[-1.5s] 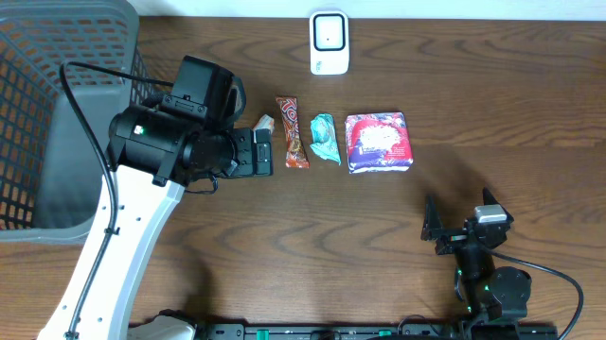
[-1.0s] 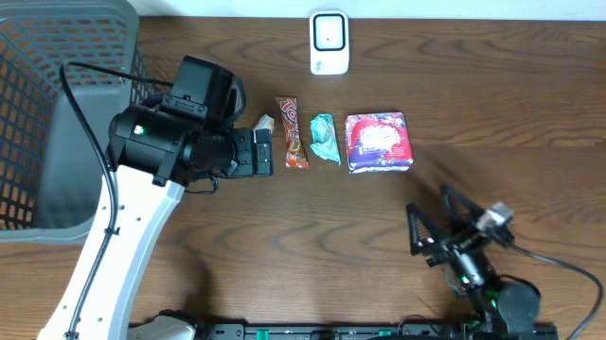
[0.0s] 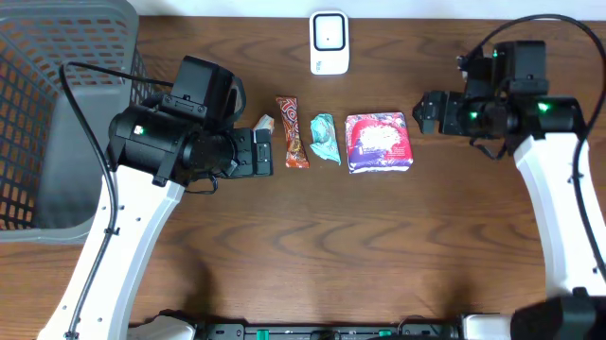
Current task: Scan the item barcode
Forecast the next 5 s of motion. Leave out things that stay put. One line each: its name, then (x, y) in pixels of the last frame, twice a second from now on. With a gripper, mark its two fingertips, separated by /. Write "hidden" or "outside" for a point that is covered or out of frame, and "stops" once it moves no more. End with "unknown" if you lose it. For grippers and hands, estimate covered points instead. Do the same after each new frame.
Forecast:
purple and red packet: (379, 143) (383, 141) (388, 139) (402, 134) (437, 122) (392, 127) (375, 137) (403, 131) (430, 126) (446, 124) (413, 134)
robot's right gripper: (414, 112)/(460, 116) (391, 121)/(427, 121) (385, 143)/(399, 144) (425, 123)/(426, 123) (455, 123)/(458, 123) (350, 146)/(392, 130) (380, 109)/(426, 102) (386, 122)/(410, 128) (393, 137)/(396, 138) (473, 113)/(476, 113) (373, 132)/(412, 126)

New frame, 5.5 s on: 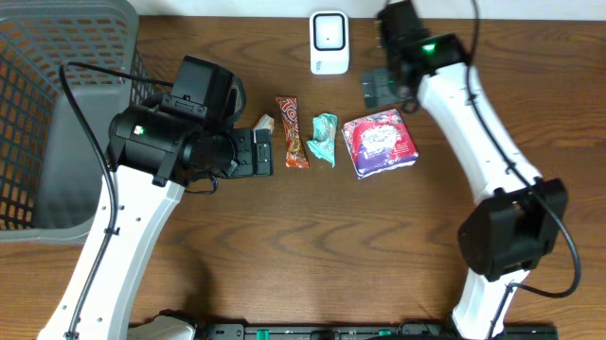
purple and red packet: (380, 144) (380, 144) (378, 104) (343, 49) (360, 32) (465, 63) (525, 88) (529, 93) stops
robot's right gripper: (375, 96)/(423, 88) (382, 136)/(405, 140) (384, 125)/(385, 125) (359, 19)/(360, 19) (355, 24)/(356, 24) (516, 84)/(516, 86) (546, 50)/(544, 91) (438, 33)/(456, 61) (335, 105)/(367, 109) (318, 126)/(351, 121) (319, 136)/(338, 136)

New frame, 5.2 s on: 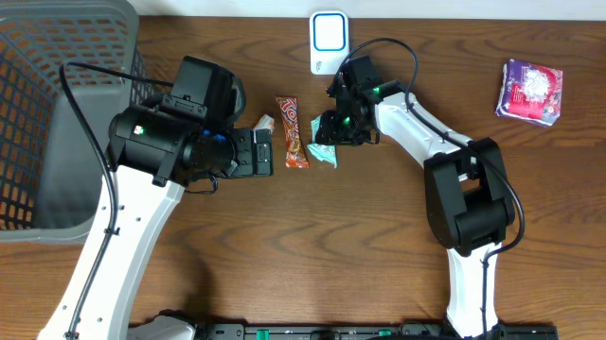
purple and red packet: (529, 93) (529, 93) (529, 93) (529, 93) (529, 93) (529, 93) (529, 93) (529, 93) (529, 93) (531, 93) (552, 96)
small teal packet: (323, 141) (319, 141) hidden hidden hidden (330, 26) (335, 17) (332, 30) (416, 38) (476, 83) (507, 102)
robot's right gripper: (317, 139)/(332, 140) (318, 143)/(318, 143) (342, 79)/(343, 79) (342, 31)/(343, 31) (345, 33)/(346, 32) (337, 30)/(338, 30) (341, 5)/(342, 5) (341, 33)/(342, 33) (433, 38)/(434, 38) (494, 83)/(495, 83) (515, 98)/(524, 99)

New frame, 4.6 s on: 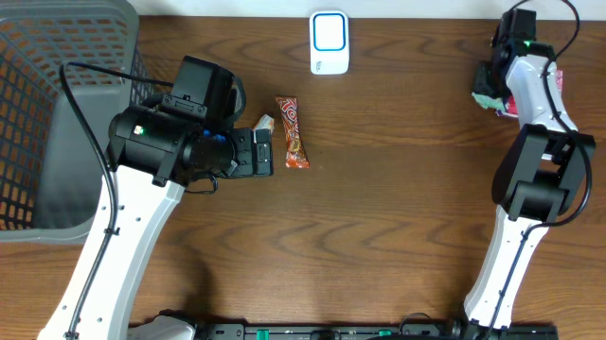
purple and red packet: (531, 93) (554, 97) (560, 97) stops
small teal packet: (488, 93) (509, 102) (517, 102) (517, 102) (517, 102) (517, 102) (517, 102) (517, 102) (517, 102) (520, 103) hidden
red-orange snack bar: (293, 132) (293, 132) (293, 132) (293, 132) (293, 132) (294, 131) (322, 79) (356, 45) (381, 45) (466, 78) (497, 97)
robot's right gripper: (494, 87)/(495, 87) (514, 95)/(535, 97) (452, 51)/(501, 53) (313, 91)/(349, 88) (285, 130)/(306, 127) (295, 133)/(295, 133) (329, 81)/(329, 81) (346, 32)/(346, 32) (375, 44)/(375, 44) (511, 65)/(520, 64) (461, 71)/(500, 73)

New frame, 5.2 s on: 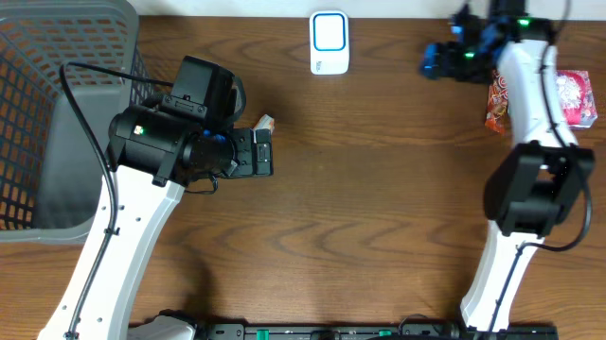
small orange and white pack: (261, 130) (261, 130) (261, 130) hidden (278, 138) (324, 117) (360, 101) (361, 99) (353, 89) hidden hidden
robot's right gripper: (413, 69)/(443, 72) (294, 86)/(325, 86) (254, 111)/(284, 118) (241, 124)/(268, 130) (274, 139)/(275, 139) (319, 103)/(321, 104) (354, 110)/(355, 111) (352, 100)/(352, 101) (344, 90)/(344, 91) (328, 38)/(330, 39) (335, 29)/(337, 28)

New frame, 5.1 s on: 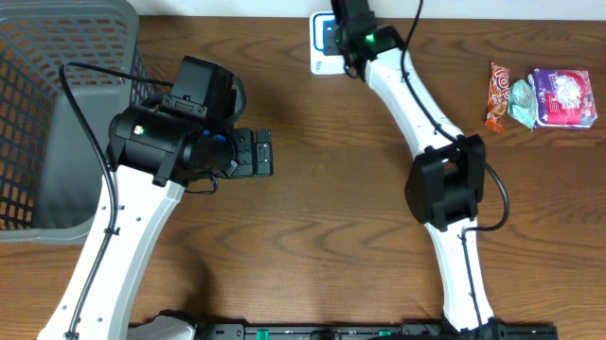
robot's right gripper: (344, 31)/(347, 31) (489, 65)/(494, 64) (502, 72)/(552, 75) (521, 53)/(584, 68) (493, 135)/(559, 150) (448, 239)/(504, 251) (446, 243)/(501, 255) (447, 233)/(502, 243) (447, 241)/(503, 244) (429, 239)/(480, 235) (426, 246)/(477, 234)

